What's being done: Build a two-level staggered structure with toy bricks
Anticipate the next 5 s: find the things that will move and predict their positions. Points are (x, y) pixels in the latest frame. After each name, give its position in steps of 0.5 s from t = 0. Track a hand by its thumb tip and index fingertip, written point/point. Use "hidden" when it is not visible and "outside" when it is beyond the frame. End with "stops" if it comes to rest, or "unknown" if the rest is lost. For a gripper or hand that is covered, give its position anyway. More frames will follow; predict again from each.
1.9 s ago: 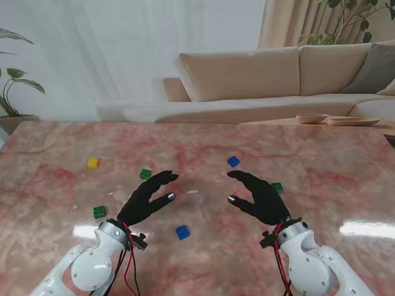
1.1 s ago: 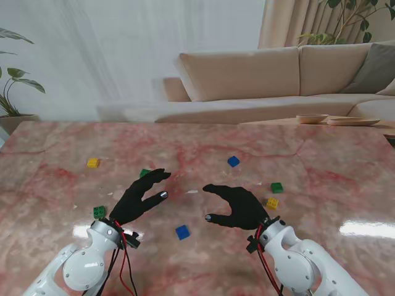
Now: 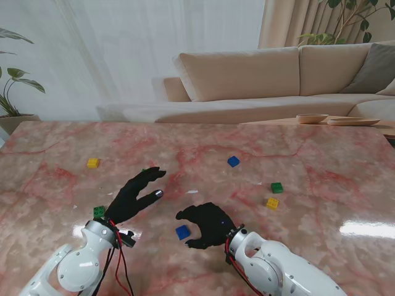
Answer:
blue toy brick: (183, 232) (183, 232) (183, 232) (182, 232) (187, 224) (196, 212) (204, 205) stops
right hand: (186, 244)/(177, 217) (185, 242)/(178, 221) (187, 238)/(180, 223) (187, 237)/(181, 224) (191, 230)/(186, 217) (200, 218)/(197, 204) (207, 211)/(206, 198) (208, 209)/(207, 196) (205, 211)/(208, 190) (214, 202)/(218, 176) (232, 196)/(237, 173)

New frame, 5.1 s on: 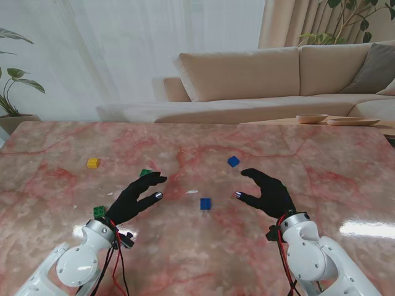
yellow toy brick: hidden (272, 203) (272, 203) (272, 203) (272, 203) (272, 203) (272, 207) (268, 212) (254, 202) (233, 201) (223, 202)
right hand: (236, 195)/(241, 173) (254, 198)/(261, 179) (270, 208)/(279, 186) (273, 212)/(282, 191) (270, 212)/(278, 193) (268, 214)/(275, 196) (269, 215)/(273, 200) (267, 218)/(270, 204) (254, 209)/(255, 194) (234, 208)/(233, 193) (224, 209)/(223, 194)

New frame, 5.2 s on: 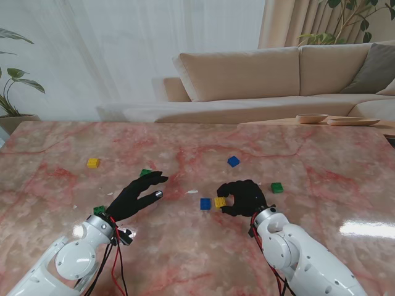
right hand: (221, 209)/(219, 195) (219, 209)/(218, 195) (218, 208)/(217, 195) (216, 208)/(215, 194) (216, 208)/(215, 194) (215, 207)/(214, 194) (214, 208)/(213, 194) (212, 209)/(212, 193) (210, 207)/(212, 185) (214, 199)/(216, 173) (228, 194)/(228, 170)

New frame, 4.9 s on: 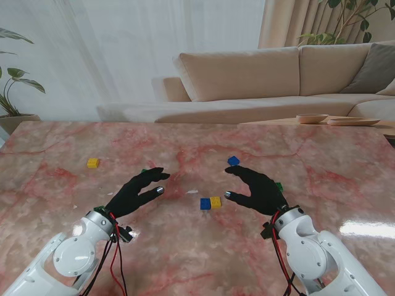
green toy brick: (276, 187) hidden (276, 187) (276, 187) (276, 187) (276, 188) (274, 188) (271, 190) (268, 193) (263, 195) (241, 199)
right hand: (225, 194)/(225, 170) (238, 191)/(239, 168) (251, 187)/(254, 166) (267, 186)/(277, 170) (272, 188)/(286, 177) (270, 190)/(283, 183) (267, 194)/(280, 185) (267, 195)/(275, 186) (267, 198)/(269, 187) (262, 201)/(264, 189) (242, 205)/(242, 191)

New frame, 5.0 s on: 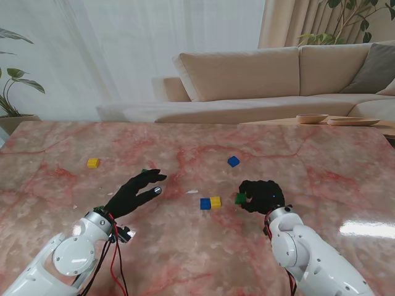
green toy brick: (241, 199) (227, 202) (227, 202) (226, 202) stops
left hand: (160, 190)/(166, 176) (161, 191)/(167, 177) (161, 191)/(167, 177) (161, 191)/(167, 178) (160, 191)/(166, 178) (160, 192)/(166, 178) (160, 192)/(166, 178) (160, 192)/(165, 178) (157, 194)/(163, 181) (143, 196)/(148, 183) (122, 198)/(126, 185)
right hand: (242, 205)/(242, 191) (229, 209)/(228, 195) (228, 209)/(227, 195) (227, 208)/(226, 195) (225, 208)/(224, 195) (224, 208)/(222, 194) (221, 207)/(222, 190) (221, 200)/(225, 177) (231, 197)/(237, 174) stops

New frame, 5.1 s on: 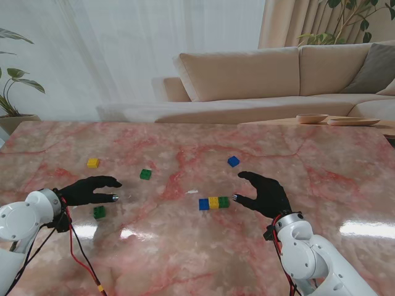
green toy brick: (99, 212) (99, 212) (99, 212) (99, 213) (99, 214) (100, 215) (104, 214) (108, 213) (135, 204) (163, 202) (175, 206)
left hand: (117, 198)/(121, 185) (106, 214)/(112, 191) (104, 219)/(109, 194) (102, 220)/(106, 198) (101, 222)/(102, 203) (100, 222)/(100, 207) (103, 222)/(104, 207) (107, 221)/(107, 207) (134, 211)/(135, 198) (162, 209)/(163, 196) (173, 213)/(175, 199)

